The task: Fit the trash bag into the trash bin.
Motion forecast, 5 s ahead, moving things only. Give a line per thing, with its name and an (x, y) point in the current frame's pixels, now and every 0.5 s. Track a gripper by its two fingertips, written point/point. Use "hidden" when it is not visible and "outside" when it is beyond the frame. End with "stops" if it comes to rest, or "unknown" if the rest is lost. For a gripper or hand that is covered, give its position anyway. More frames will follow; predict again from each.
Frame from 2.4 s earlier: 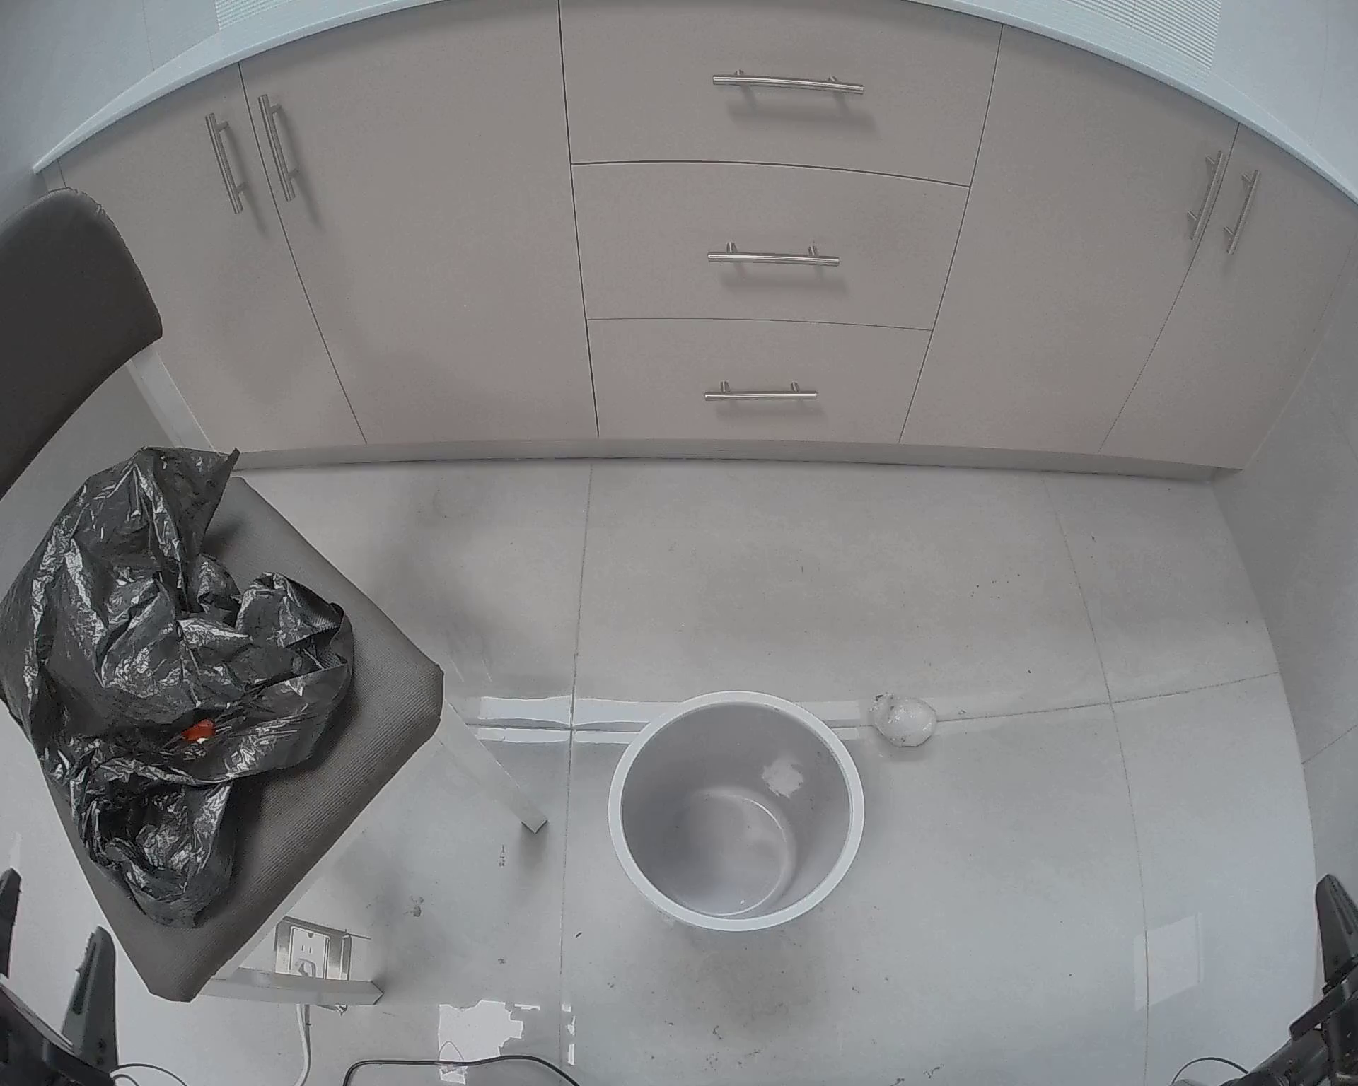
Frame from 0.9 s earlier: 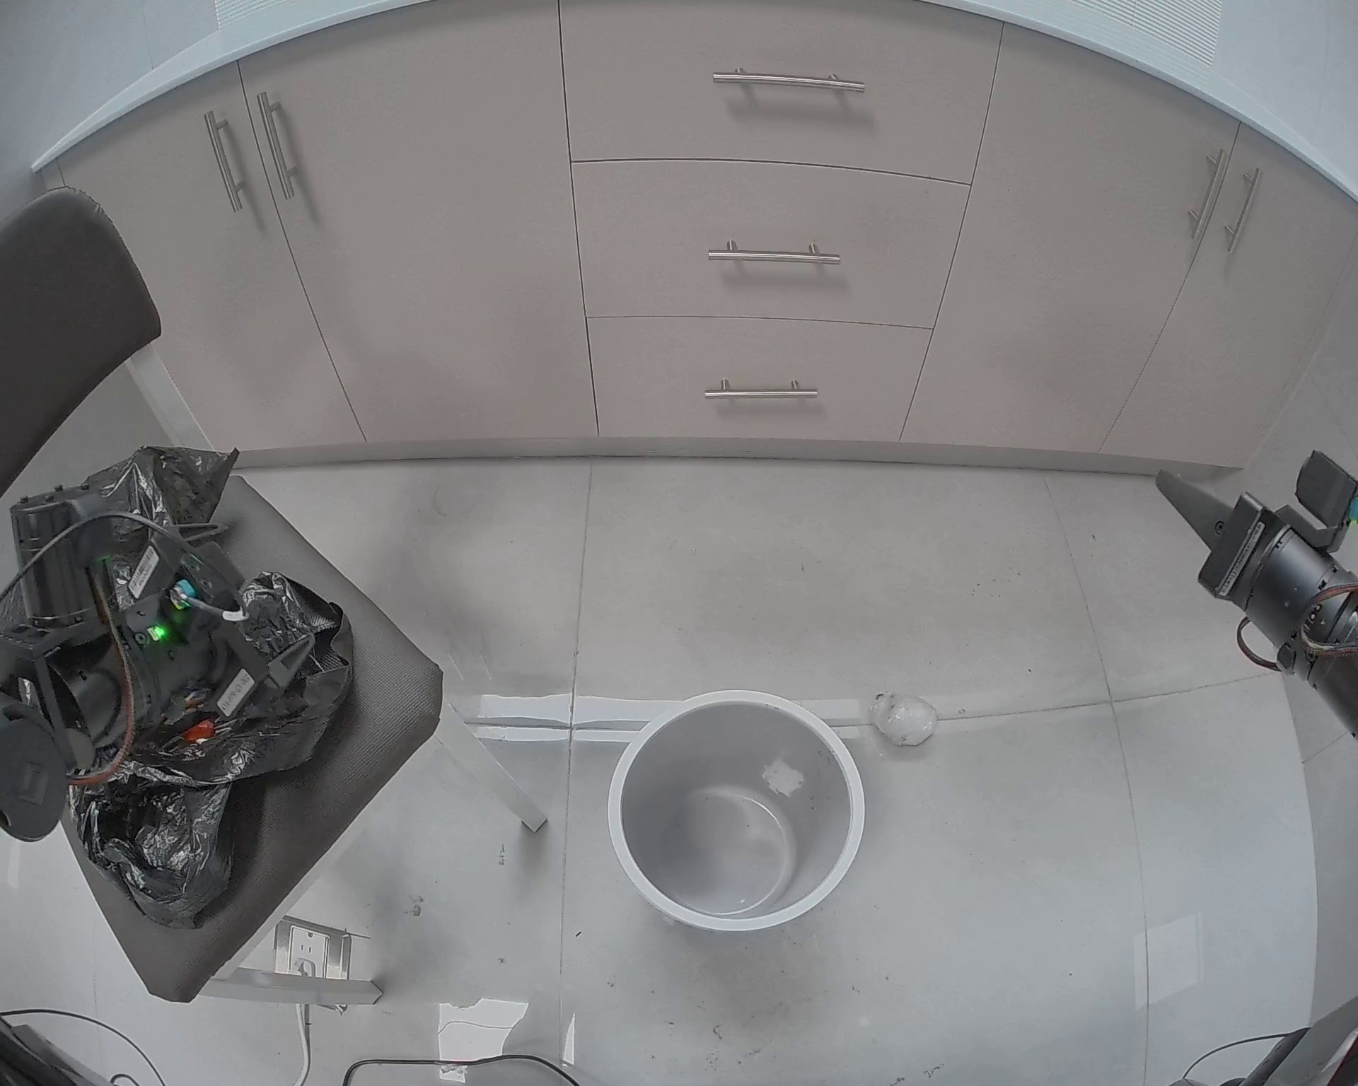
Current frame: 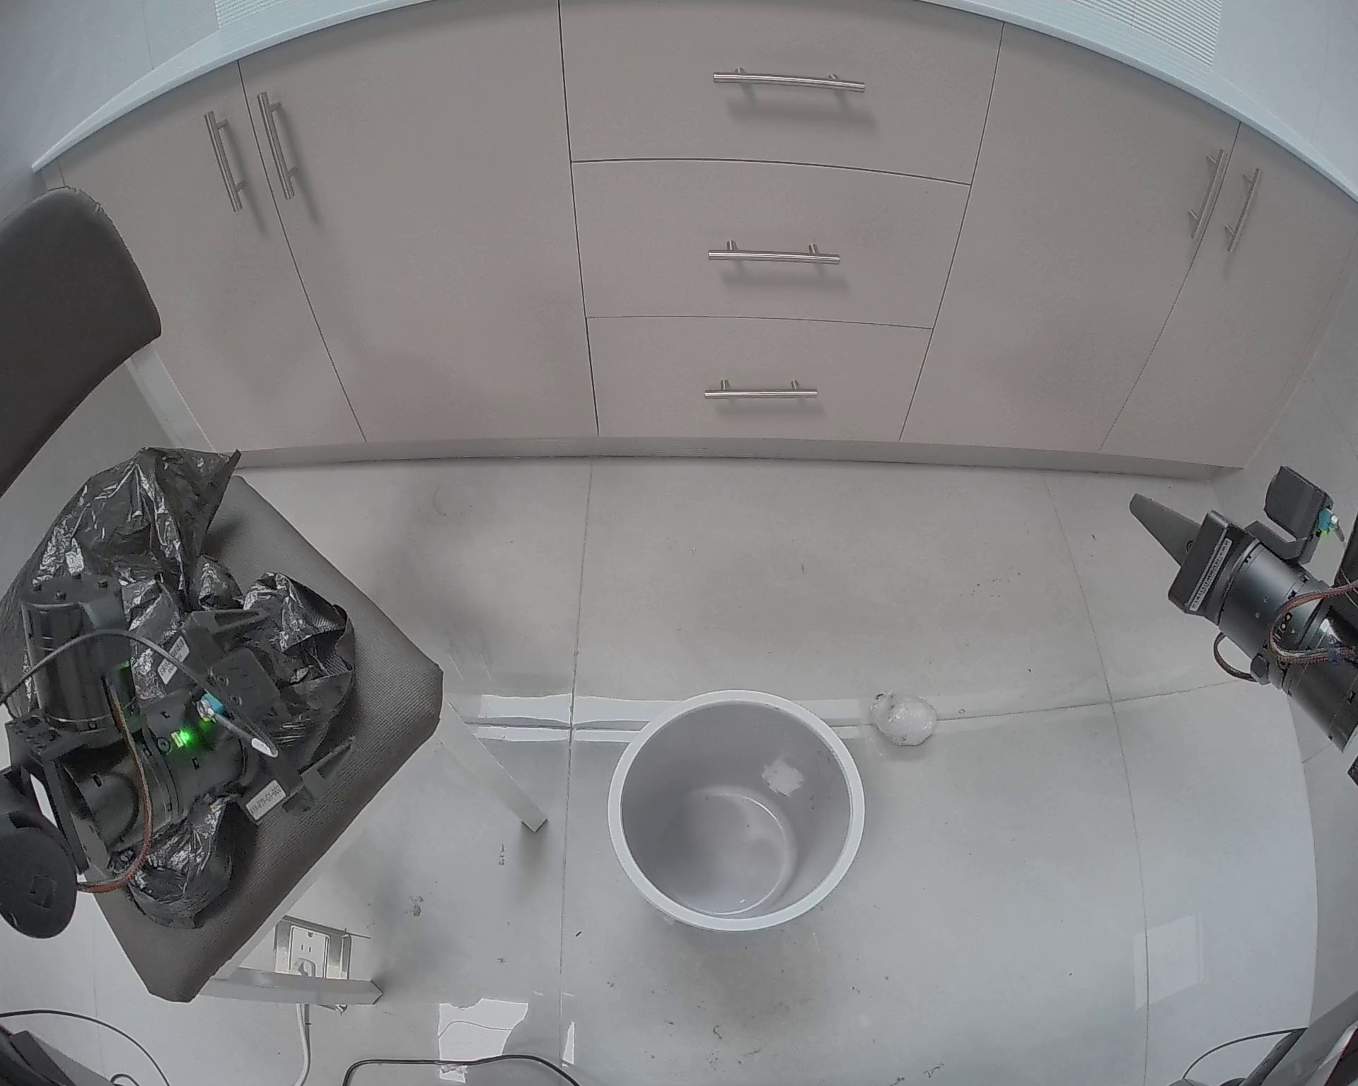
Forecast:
black plastic trash bag: (166, 670) (166, 670) (159, 672) (170, 667) (180, 661) (263, 649) (454, 627) (645, 604) (645, 592) (605, 541) (605, 575)
robot's left gripper: (265, 623)/(347, 741) (276, 598)/(352, 708) (250, 592)/(322, 697) (284, 633)/(287, 637) (292, 558)/(296, 560) (317, 424)/(320, 421) (476, 264)/(474, 255) (676, 334)/(673, 322) (691, 392)/(689, 383) (687, 397)/(685, 388) (676, 380)/(675, 372)
robot's right gripper: (1141, 500)/(1143, 501) (1135, 506)/(1138, 507) (1133, 508)/(1136, 509) (1133, 508)/(1136, 509) (1134, 506)/(1137, 507) (1132, 509)/(1135, 510) (1104, 539)/(1107, 540) (951, 633)/(955, 632) (854, 816)/(858, 814) (825, 910)/(929, 836) (713, 884)/(828, 821)

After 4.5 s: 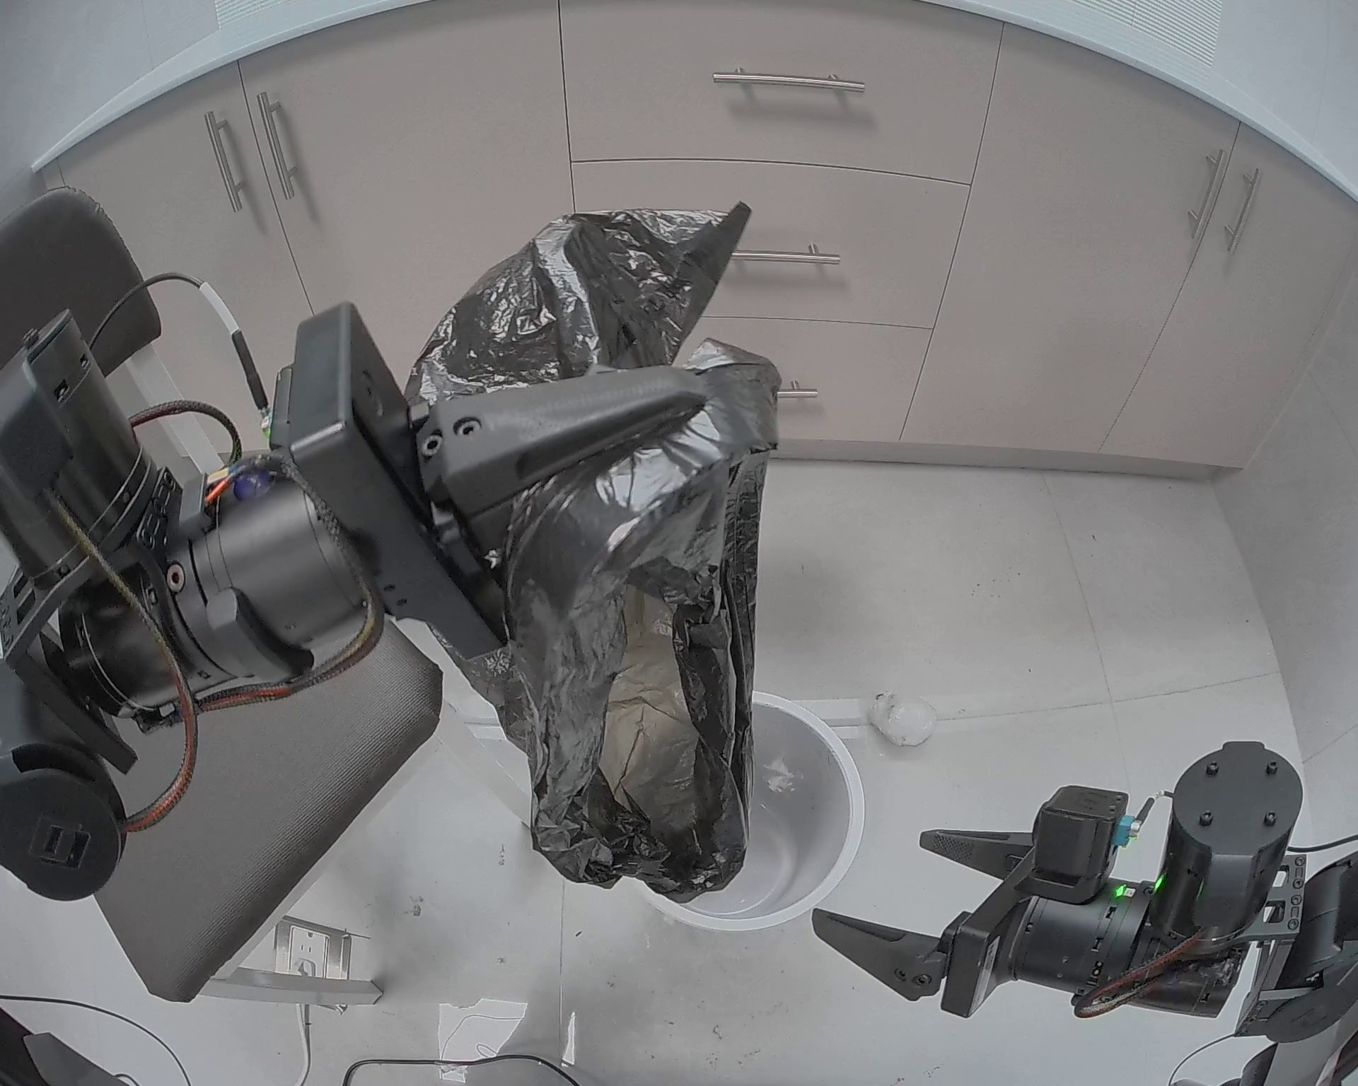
black plastic trash bag: (605, 541) (605, 575) (609, 575) (603, 573) (711, 666) (813, 706) (836, 714) (844, 753) (798, 777) (754, 769) (747, 774)
robot's left gripper: (687, 397)/(685, 388) (676, 380)/(675, 372) (680, 394)/(678, 385) (691, 425)/(690, 417) (762, 490)/(762, 483) (873, 653)/(873, 649) (951, 743)/(953, 740) (936, 783)/(938, 780) (873, 782)/(874, 779) (805, 792)/(806, 789) (796, 814)/(797, 811)
robot's right gripper: (825, 910)/(929, 836) (713, 884)/(828, 821) (681, 806)/(794, 768) (765, 776)/(769, 774) (877, 818)/(882, 816) (976, 818)/(980, 816) (1022, 840)/(1027, 838) (1034, 853)/(1038, 850) (946, 844)/(950, 842) (880, 831)/(884, 830) (901, 848)/(905, 847)

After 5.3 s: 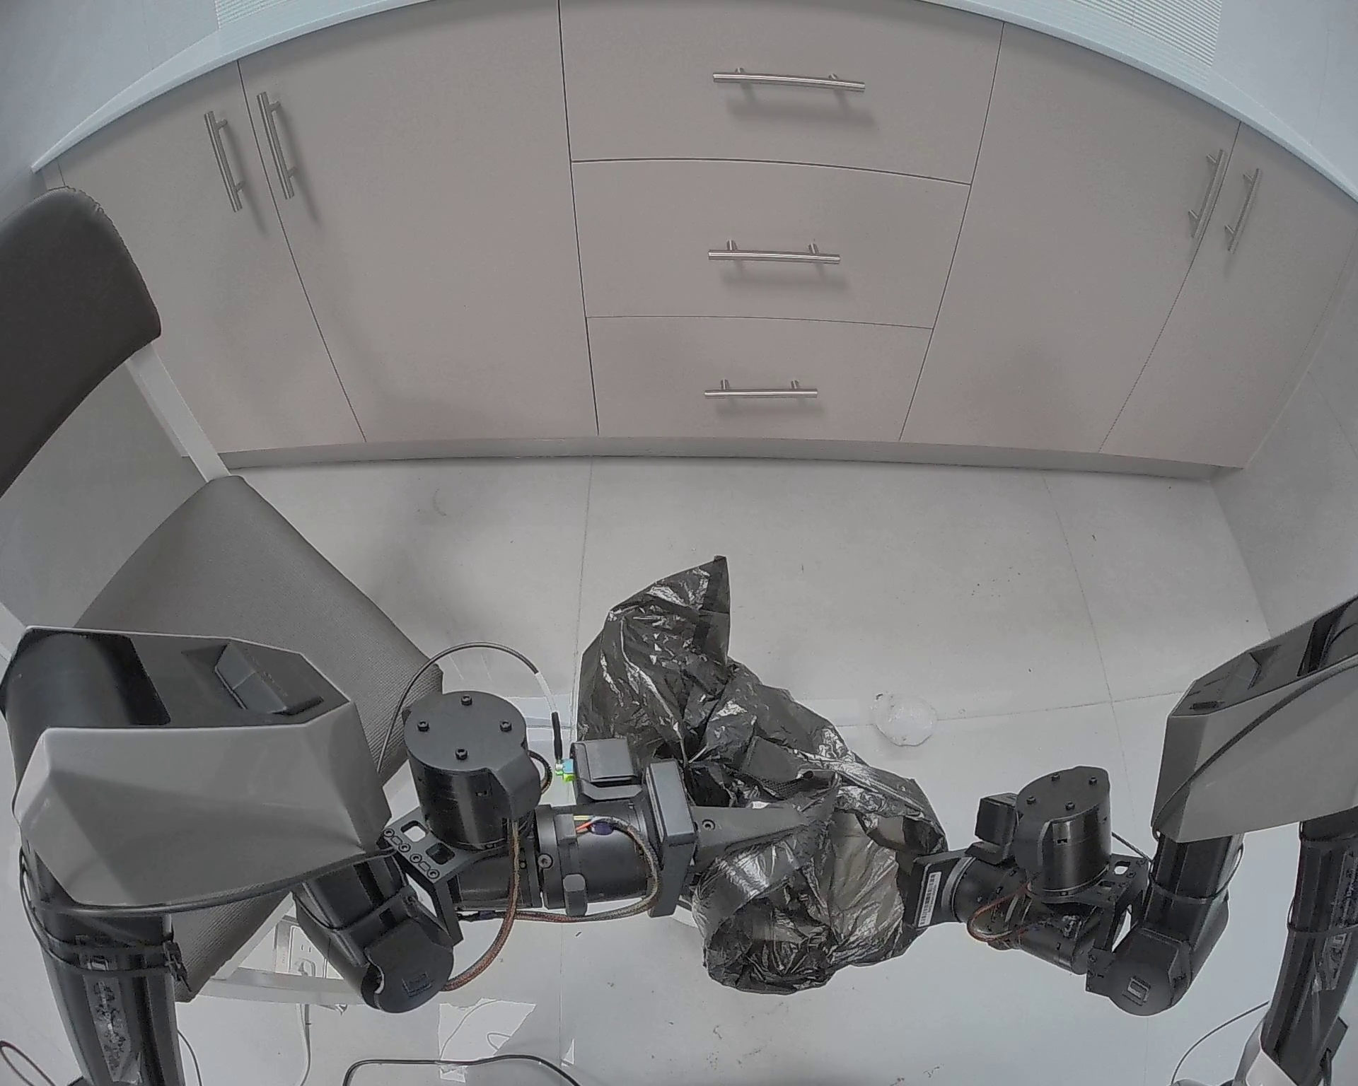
black plastic trash bag: (749, 778) (743, 785) (749, 787) (749, 787) (749, 788) (749, 795) (752, 816) (756, 831) stops
robot's left gripper: (799, 825)/(801, 822) (808, 837)/(810, 834) (809, 849)/(811, 846) stops
robot's right gripper: (904, 848)/(908, 848) (860, 857)/(948, 838) (867, 743)/(953, 737) (801, 579)/(867, 586) (792, 535)/(795, 535) (743, 593)/(747, 593) (730, 689)/(733, 688) (753, 769)/(756, 768) (754, 781)/(757, 780) (752, 724)/(781, 724) (803, 670)/(900, 682)

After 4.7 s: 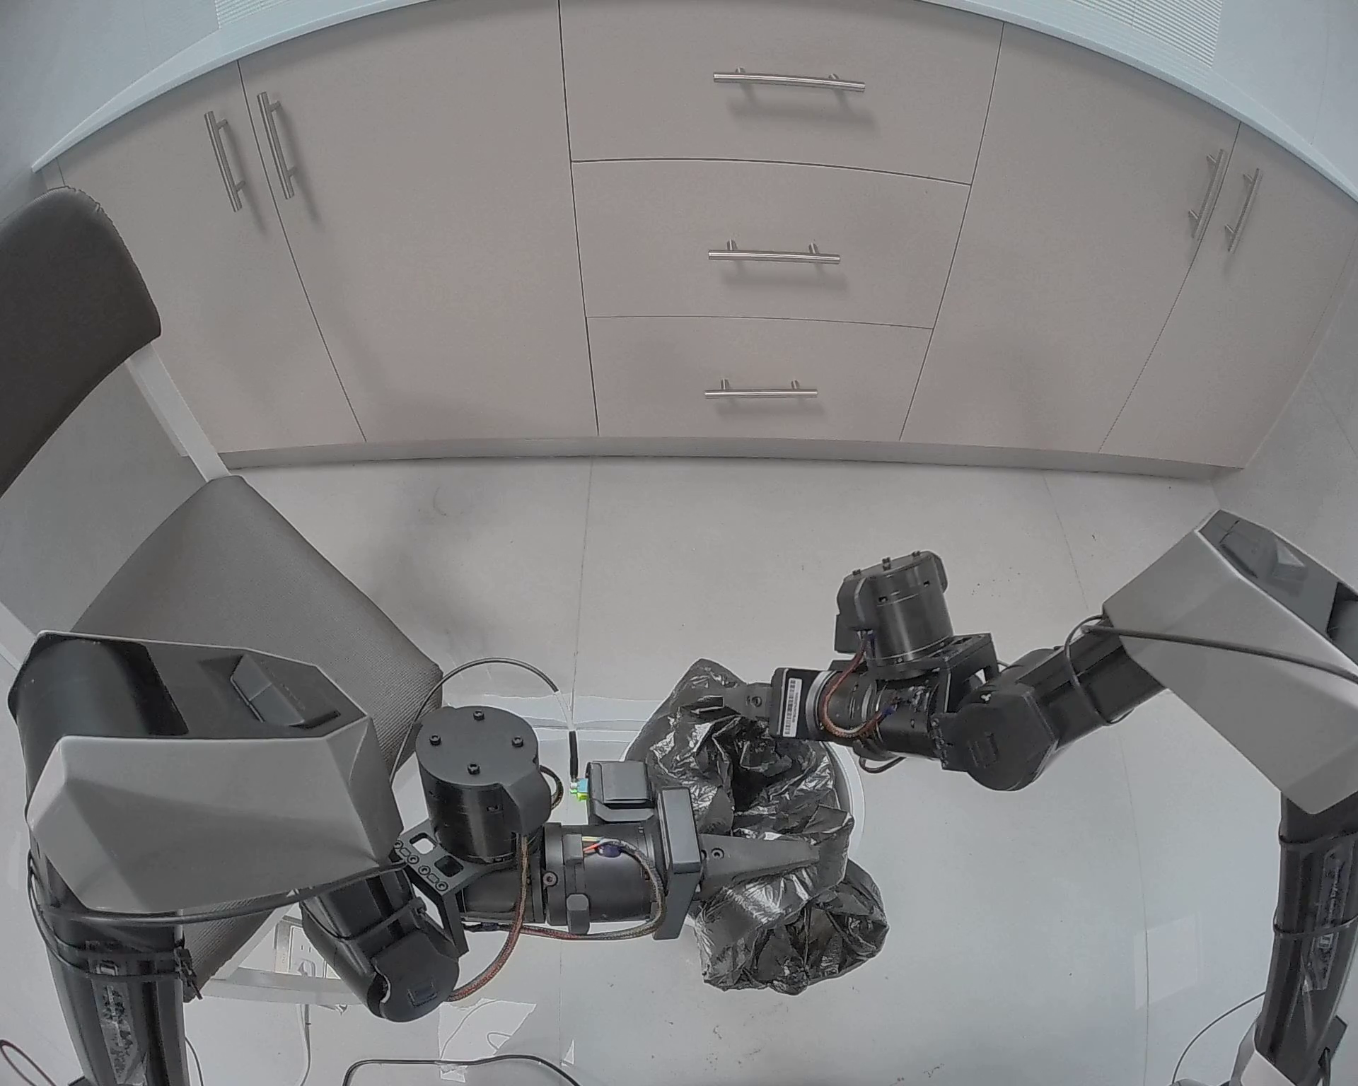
robot's left gripper: (810, 858)/(812, 855) (808, 850)/(809, 847) (805, 838)/(807, 836) (805, 838)/(807, 835) (805, 838)/(807, 835) (806, 839)/(807, 836) (806, 840)/(807, 837) (806, 840)/(807, 837) (804, 836)/(806, 834) (754, 799)/(756, 799) (751, 781)/(753, 780)
robot's right gripper: (736, 694)/(828, 700) (832, 721)/(930, 722) (858, 802)/(937, 729) (844, 877)/(912, 796) (808, 887)/(875, 801) (778, 874)/(846, 790) (740, 861)/(809, 778) (765, 808)/(768, 805) (823, 814)/(826, 810) (863, 789)/(866, 786) (832, 824)/(854, 803)

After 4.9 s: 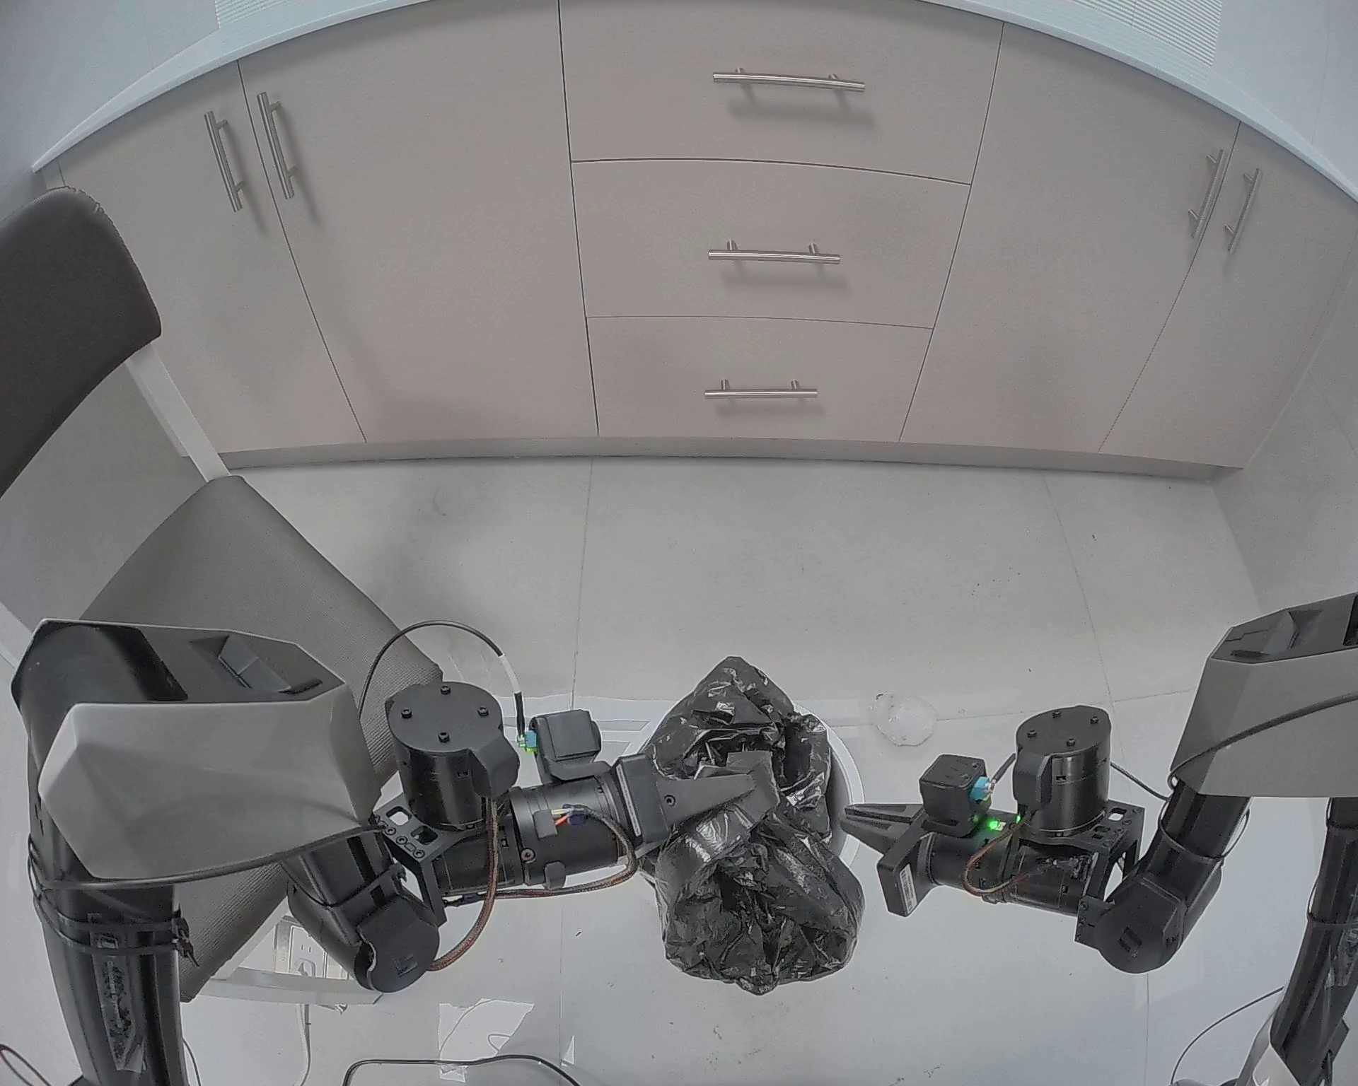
robot's left gripper: (746, 786)/(747, 784) (769, 780)/(770, 779) (772, 781)/(774, 779) (775, 782)/(777, 781) (779, 788)/(781, 787) (771, 784)/(773, 783) (736, 782)/(738, 783) (673, 717)/(677, 718) (673, 701)/(676, 702) stops
robot's right gripper: (847, 815)/(853, 809) (791, 855)/(868, 779) (761, 854)/(836, 782) (739, 866)/(812, 795) (765, 814)/(772, 808) (809, 804)/(812, 801) (836, 800)/(840, 797) (844, 767)/(847, 764) (828, 763)/(833, 759) (756, 781)/(838, 719) (763, 742)/(846, 690)

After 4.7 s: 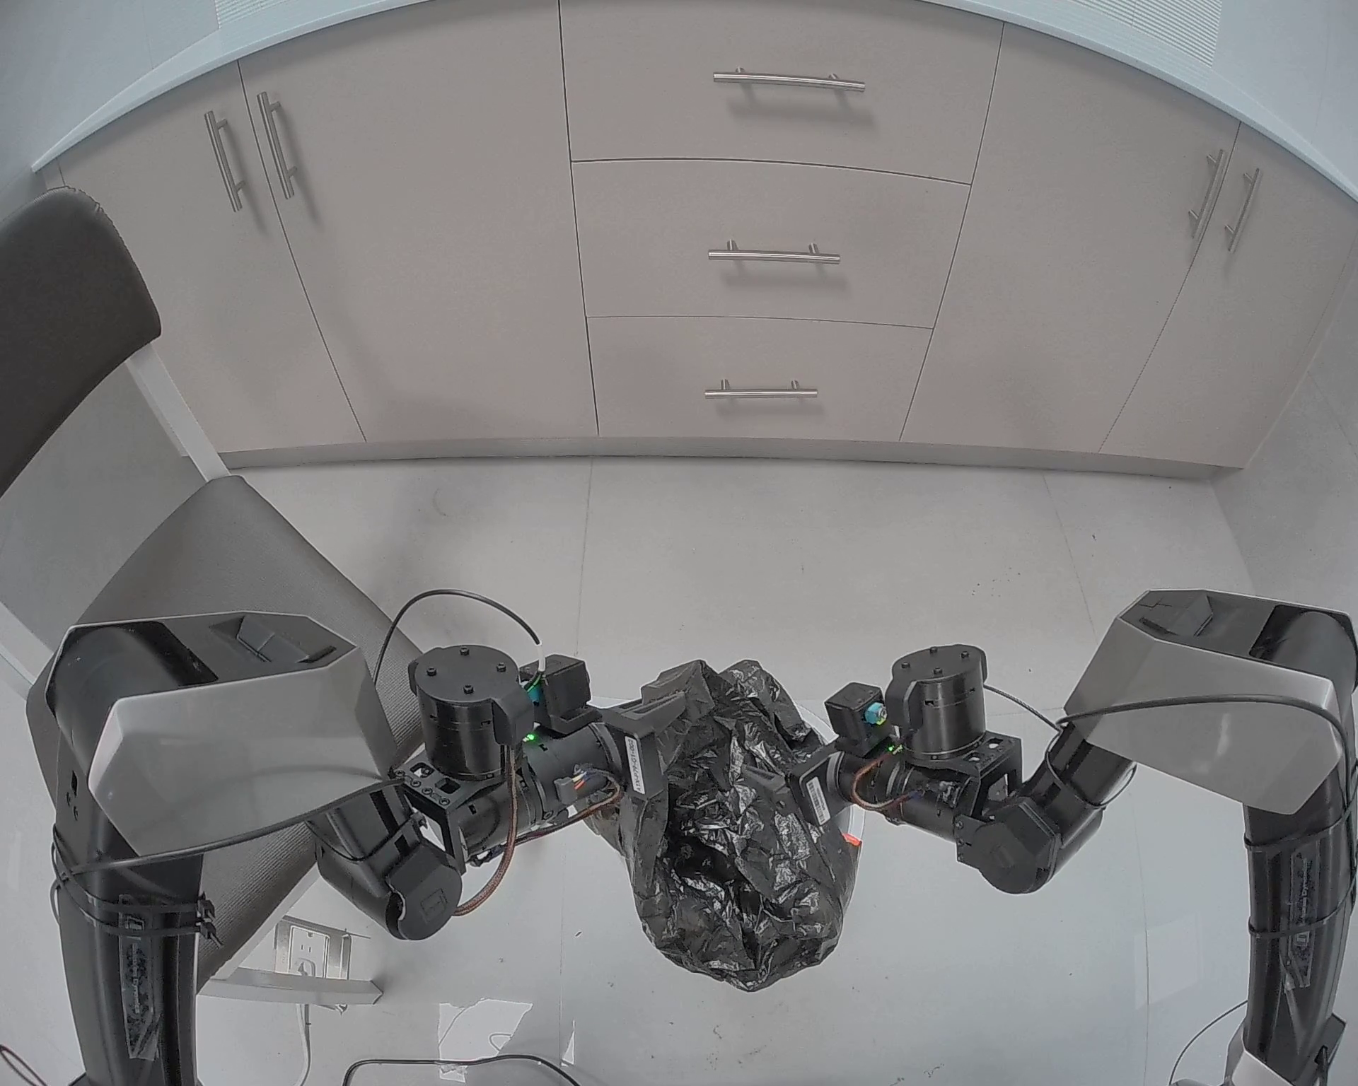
robot's left gripper: (677, 699)/(681, 700) (678, 697)/(681, 698) (680, 695)/(683, 696) (665, 703)/(668, 704) (664, 701)/(668, 702) (686, 697)/(690, 698) (694, 696)/(697, 697) (684, 711)/(687, 712) (677, 717)/(680, 718) (672, 733)/(675, 733) (632, 726)/(726, 750)
robot's right gripper: (751, 765)/(835, 706) (772, 728)/(855, 679) (796, 697)/(881, 653) (810, 681)/(895, 641) (788, 736)/(872, 685) (781, 728)/(863, 683) (812, 709)/(895, 669) (814, 682)/(897, 645) stops

